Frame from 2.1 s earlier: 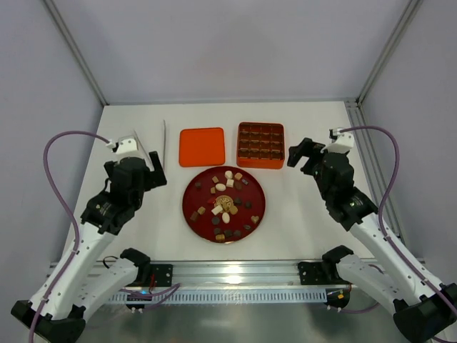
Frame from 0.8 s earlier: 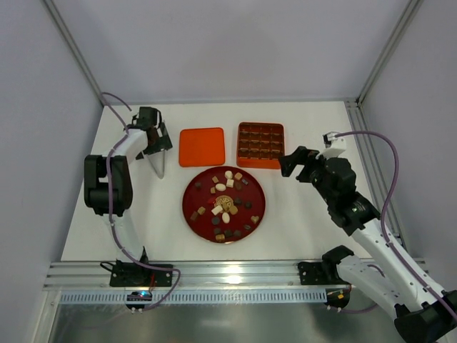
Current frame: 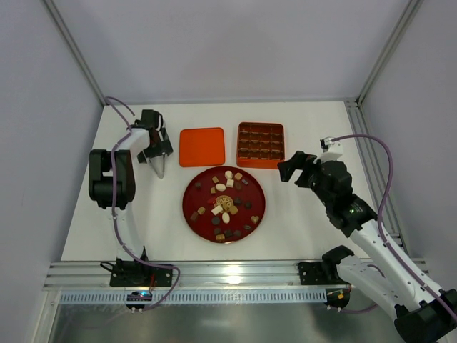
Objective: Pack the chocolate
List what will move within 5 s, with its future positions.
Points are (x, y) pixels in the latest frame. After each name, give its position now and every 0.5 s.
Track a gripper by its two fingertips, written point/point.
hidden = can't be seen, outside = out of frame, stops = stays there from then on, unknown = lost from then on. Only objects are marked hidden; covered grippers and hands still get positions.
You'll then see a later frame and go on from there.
metal tongs: (155, 149) (155, 149) (157, 149) (155, 146) (156, 135) (170, 145) (183, 173) (191, 193) (198, 199) stops
robot's left gripper: (148, 161)/(167, 155) (148, 162)/(167, 157) (152, 160)/(166, 156) (153, 160)/(162, 158) (151, 149)/(162, 146) (167, 154)/(177, 153) (178, 179)/(187, 180) (186, 199)/(195, 201) (194, 201)/(202, 203) stops

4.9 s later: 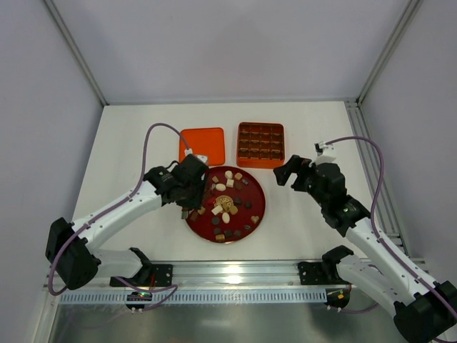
metal tongs: (200, 202) (200, 193) (223, 151) (234, 134) (236, 135) (236, 136) (236, 134) (230, 138) (210, 169) (192, 192) (187, 197)
small tan square chocolate: (213, 188) (213, 180) hidden hidden hidden hidden hidden (245, 133) stops
robot's left gripper: (194, 204)/(201, 205) (196, 200)/(200, 201) (218, 157)/(223, 158) (230, 137)/(234, 137) (234, 137)/(238, 138) (234, 140)/(238, 141) (233, 138)/(240, 139) (226, 138)/(233, 139) (205, 173)/(213, 175) (186, 196)/(195, 197) (181, 200)/(190, 202)

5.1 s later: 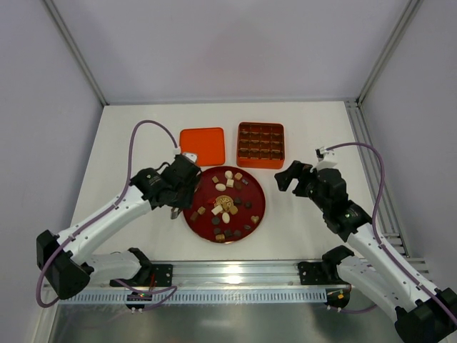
metal tongs: (186, 198) (188, 199) (189, 199) (189, 197) (199, 177) (225, 149) (243, 136) (247, 138) (247, 139) (245, 136) (234, 140)
robot's left gripper: (180, 201)/(189, 203) (183, 202)/(192, 204) (184, 201)/(193, 203) (186, 201)/(191, 202) (196, 179)/(201, 180) (227, 149)/(232, 150) (241, 144)/(246, 145) (245, 141)/(249, 142) (244, 142)/(250, 144) (241, 140)/(249, 142) (227, 146)/(235, 148)
robot's right gripper: (277, 175)/(298, 178) (277, 176)/(298, 179) (277, 176)/(298, 179) (277, 176)/(298, 180) (277, 176)/(298, 179) (279, 176)/(300, 179) (285, 177)/(306, 180) stops

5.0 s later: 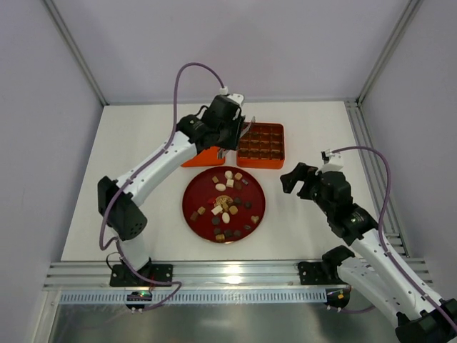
metal tongs: (236, 136) (217, 182) (202, 208) (200, 213) (199, 217) (199, 215) (217, 187) (250, 142) (254, 137) stops
robot's left gripper: (230, 141)/(238, 144) (208, 187)/(217, 191) (195, 212)/(203, 216) (193, 217)/(201, 221) (193, 220)/(201, 224) (194, 220)/(199, 223) (207, 193)/(212, 196) (248, 142)/(253, 145) (251, 140)/(255, 142) (253, 140)/(258, 142) (253, 138)/(260, 141)

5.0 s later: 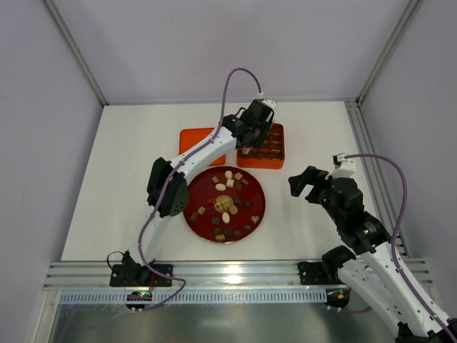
metal tongs: (257, 136) (251, 129) (223, 166) (218, 186) (224, 193) (226, 194) (226, 195) (225, 197) (225, 196) (225, 189) (232, 178)
brown chocolate piece: (239, 186) (239, 186) (239, 186) (239, 186) (239, 186) (239, 186) (239, 186) hidden hidden hidden (242, 169)
robot's left gripper: (253, 138)/(260, 141) (244, 134)/(253, 137) (217, 169)/(226, 173) (211, 192)/(220, 197) (217, 195)/(226, 199) (219, 197)/(228, 201) (220, 198)/(228, 202) (221, 199)/(228, 203) (221, 199)/(226, 202) (222, 194)/(227, 196) (228, 177)/(234, 180)

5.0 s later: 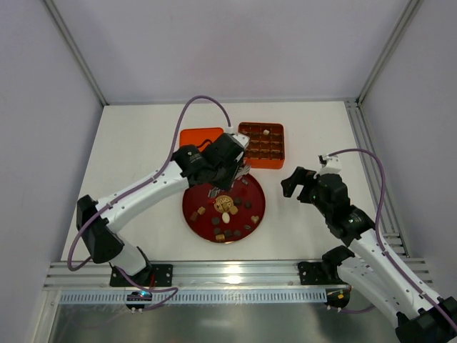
metal tongs: (230, 181) (254, 150) (263, 138) (265, 141) (265, 139) (261, 135) (243, 147) (216, 188) (207, 208) (206, 216) (207, 216)
brown chocolate piece: (242, 169) hidden hidden hidden hidden hidden (276, 131) stops
robot's left gripper: (226, 182)/(231, 184) (252, 153)/(257, 155) (260, 140)/(265, 142) (262, 144)/(266, 146) (260, 142)/(267, 146) (259, 140)/(268, 144) (234, 151)/(244, 154) (195, 199)/(205, 203) (196, 214)/(205, 218) (198, 216)/(208, 221) (199, 217)/(209, 221)
robot's right gripper: (283, 181)/(306, 185) (289, 179)/(311, 183) (297, 180)/(320, 184) (298, 182)/(322, 186) (298, 182)/(322, 186) (296, 181)/(320, 186) (290, 178)/(313, 182) (285, 177)/(308, 181) stops

